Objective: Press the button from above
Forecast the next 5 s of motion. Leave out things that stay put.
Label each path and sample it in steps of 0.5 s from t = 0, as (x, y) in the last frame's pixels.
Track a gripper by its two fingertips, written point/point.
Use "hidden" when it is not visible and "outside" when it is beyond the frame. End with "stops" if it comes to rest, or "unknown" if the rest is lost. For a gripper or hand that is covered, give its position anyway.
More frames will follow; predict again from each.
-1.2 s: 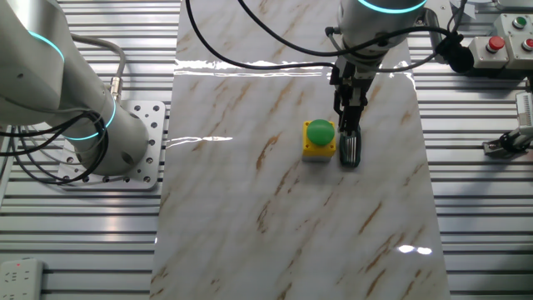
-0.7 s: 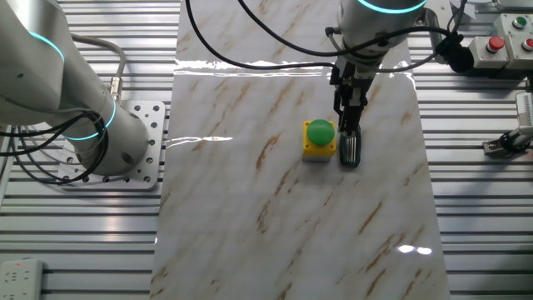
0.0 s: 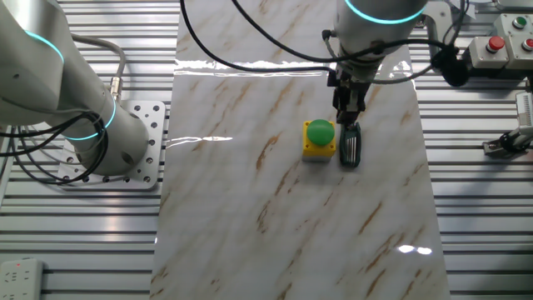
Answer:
gripper: (340, 87)/(341, 122) (344, 97)/(344, 112) (343, 105)/(343, 105) (343, 106)/(343, 106) (341, 112)/(341, 112) (336, 117)/(336, 117) (336, 124)/(336, 124) (331, 124)/(331, 124) (326, 122)/(326, 122) (324, 127)/(324, 127) (322, 131)/(322, 131)

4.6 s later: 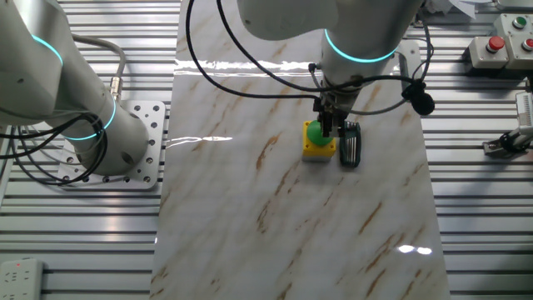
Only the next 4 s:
gripper: (324, 128)/(324, 128) (322, 131)/(322, 131) (322, 131)/(322, 131) (322, 132)/(322, 132) (324, 127)/(324, 127) (324, 117)/(324, 117) (328, 105)/(328, 105) (334, 99)/(334, 99) (337, 98)/(337, 98)

